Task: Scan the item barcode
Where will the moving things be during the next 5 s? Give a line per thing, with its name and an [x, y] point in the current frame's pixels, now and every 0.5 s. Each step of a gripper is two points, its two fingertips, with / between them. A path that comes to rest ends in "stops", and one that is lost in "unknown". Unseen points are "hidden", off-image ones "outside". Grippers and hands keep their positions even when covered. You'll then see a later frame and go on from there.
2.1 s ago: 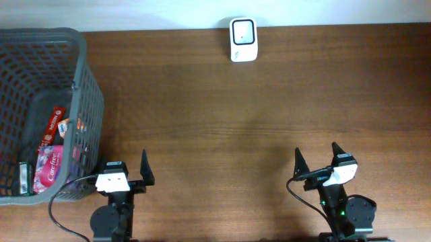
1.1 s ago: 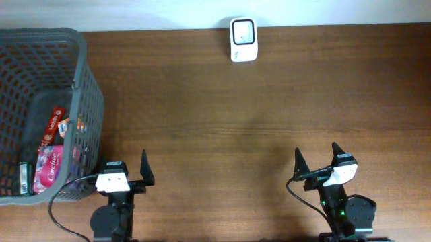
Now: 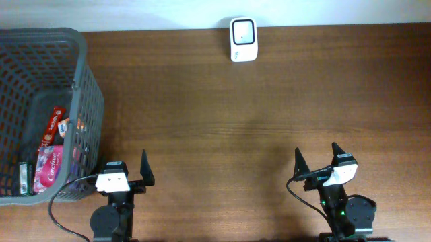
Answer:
pink and purple Carefree pack: [55, 167] [55, 167] [55, 167] [55, 167] [55, 167] [55, 167] [30, 129] [182, 105] [218, 106] stops
robot's left gripper: [105, 154]/[142, 151] [130, 148]/[166, 159] [84, 141]/[136, 151] outside [18, 141]/[37, 114] [53, 168]/[64, 150] [17, 117]/[17, 117] [179, 57]/[179, 57] [194, 82]/[230, 81] outside/[20, 74] [70, 136]/[75, 117]

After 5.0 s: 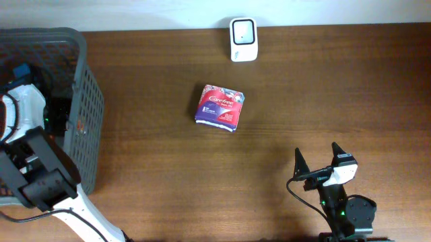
small orange tissue pack: [71, 127] [98, 118] [222, 130] [226, 136] [231, 142] [235, 147] stops
red Nescafe stick: hidden [51, 130] [51, 130] [51, 130] [51, 130] [51, 130] [51, 130] [50, 128] [47, 122] [45, 116] [114, 90]
robot's left gripper: [70, 136]/[75, 117] [26, 81]/[26, 80] [213, 120]/[214, 119] [174, 71]/[211, 69] [52, 97]/[89, 74] [14, 128]/[40, 97] [29, 146]/[57, 122] [34, 127]/[63, 112] [40, 135]/[66, 123] [56, 124]/[56, 124] [44, 71]/[44, 71]

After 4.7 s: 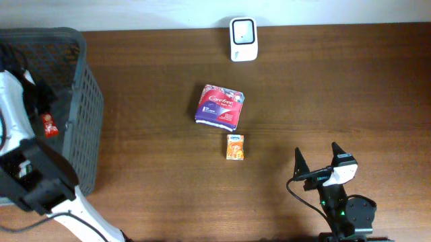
red Nescafe stick: [44, 114] [162, 75] [205, 84] [230, 104] [255, 124] stops
small green and white box: [25, 178] [25, 178] [25, 178] [25, 178] [25, 178] [24, 181] [23, 183] [23, 184] [23, 184] [40, 119] [139, 113]
robot's left gripper: [49, 114]/[49, 114] [137, 64]/[137, 64] [253, 114]/[260, 115] [187, 57]/[222, 56] outside/[13, 72] [10, 172]/[34, 148] [7, 171]/[31, 147] [17, 183]/[38, 165] [15, 178]/[35, 164] [43, 168]/[49, 164] [85, 45]/[92, 43]

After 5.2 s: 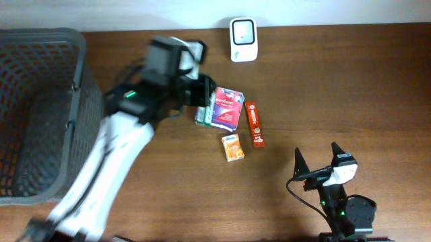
red Nescafe stick: [255, 124] [255, 124] [255, 124] [255, 124] [255, 124] [255, 124] hidden [250, 124] [247, 136] [249, 136] [253, 135]
small green and white box: [205, 109] [194, 138] stops
robot's left gripper: [201, 77]/[206, 78] [182, 120]/[198, 120] [69, 95]/[123, 84] [117, 134]/[155, 122] [128, 127]/[165, 119] [128, 125]/[165, 117] [128, 125]/[165, 118] [128, 125]/[165, 117] [147, 136]/[182, 132] [151, 139]/[185, 136] [152, 139]/[185, 136]
robot's right gripper: [298, 149]/[332, 144] [298, 149]/[332, 144] [298, 149]/[332, 144] [286, 156]/[315, 144] [280, 116]/[304, 101] [258, 127]/[274, 126] [257, 130]/[258, 130] [247, 138]/[249, 139] [240, 131]/[258, 134] [223, 156]/[232, 153] [238, 136]/[238, 136]

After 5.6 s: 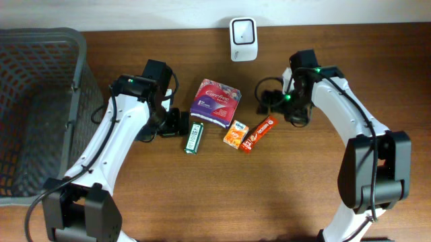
pink and purple Carefree pack: [215, 103] [244, 102] [272, 101] [275, 113] [277, 123] [251, 102] [253, 103] [255, 96] [253, 97] [227, 99] [228, 92]
small orange tissue pack: [236, 134] [239, 136] [243, 137] [243, 137] [243, 137] [234, 140] stops
red Nescafe stick: [259, 134] [262, 136] [266, 139] [266, 139] [266, 140] [242, 124] [242, 124] [242, 123] [237, 123] [221, 122] [221, 122]
robot's left gripper: [152, 138]/[185, 135] [149, 133]/[182, 127] [149, 133]/[182, 127] [149, 133]/[182, 127] [149, 133]/[182, 127] [149, 133]/[182, 127] [149, 133]/[182, 127] [149, 133]/[182, 127] [150, 130]/[183, 125] [195, 88]/[220, 87] [217, 100]/[222, 99]
robot's right gripper: [259, 114]/[286, 121] [210, 103]/[236, 106] [272, 97]/[280, 97] [255, 114]/[271, 109] [305, 135]/[319, 138] [247, 114]/[258, 120] [263, 90]/[274, 91] [269, 83]/[269, 83] [273, 99]/[277, 100] [278, 88]/[291, 92] [281, 82]/[298, 85]

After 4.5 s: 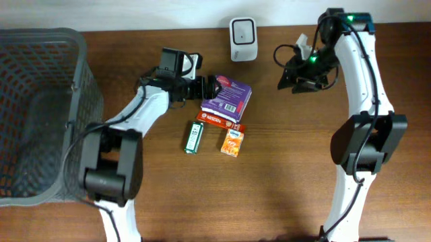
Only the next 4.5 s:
pink and purple Carefree pack: [227, 99] [228, 92] [227, 64] [230, 44] [237, 54] [252, 42] [260, 14] hidden [428, 116] [428, 116]
robot's left gripper: [195, 88]/[220, 87] [217, 100]/[222, 99] [212, 73]/[214, 68] [213, 62]/[213, 56] [214, 65]/[215, 54] [184, 83]/[197, 64] [152, 92]/[182, 84] [149, 98]/[179, 90] [149, 100]/[180, 91] [142, 133]/[178, 127]
robot's right gripper: [278, 88]/[291, 92] [281, 82]/[298, 85] [254, 58]/[261, 70] [263, 42]/[261, 54] [239, 49]/[241, 53] [278, 46]/[278, 46] [249, 34]/[249, 34] [375, 56]/[375, 56] [422, 99]/outside [307, 57]/[335, 74]

